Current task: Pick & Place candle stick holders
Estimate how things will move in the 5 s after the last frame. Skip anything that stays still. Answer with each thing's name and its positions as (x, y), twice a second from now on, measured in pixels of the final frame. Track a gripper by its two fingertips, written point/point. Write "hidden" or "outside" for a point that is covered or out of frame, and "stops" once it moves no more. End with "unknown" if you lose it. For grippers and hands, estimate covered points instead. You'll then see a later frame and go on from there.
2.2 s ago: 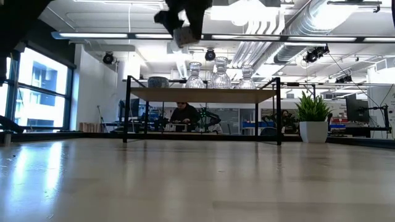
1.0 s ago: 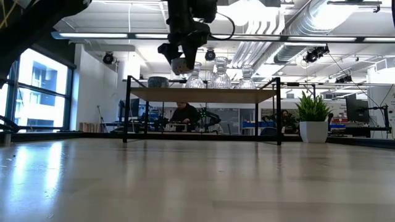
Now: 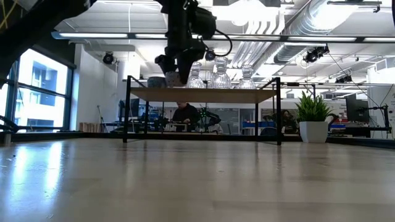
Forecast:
robot's left gripper: (171, 88)/(182, 85) (173, 89)/(185, 86) (173, 89)/(185, 86) (171, 89)/(184, 87) (169, 89)/(184, 87) (168, 89)/(184, 86) (166, 88)/(180, 87) (174, 77)/(189, 72) (181, 68)/(197, 53) (182, 52)/(198, 33) (180, 57)/(193, 51)

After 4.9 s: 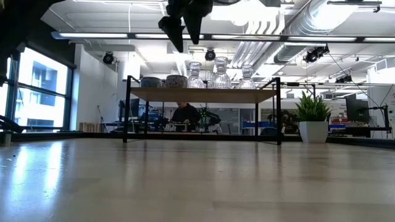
robot's left gripper: (181, 53)/(196, 46) (181, 57)/(182, 56) (175, 20)/(175, 20) outside outside outside (100, 0)/(100, 0) (87, 13)/(87, 13) (85, 30)/(85, 30) (85, 19)/(85, 19) (82, 15)/(82, 15)
robot's right gripper: outside outside outside outside outside outside outside (337, 22)/(337, 22) (323, 34)/(323, 34) (311, 49)/(311, 49) (306, 44)/(306, 44)

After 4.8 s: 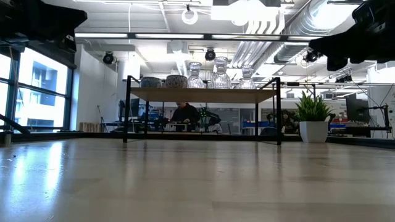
robot's left gripper: (85, 20)/(85, 20) (79, 23)/(79, 23) (75, 30)/(75, 30) (78, 39)/(78, 39) stops
robot's right gripper: (308, 45)/(308, 45) (304, 46)/(304, 46) (300, 58)/(300, 58) (302, 62)/(302, 62) stops

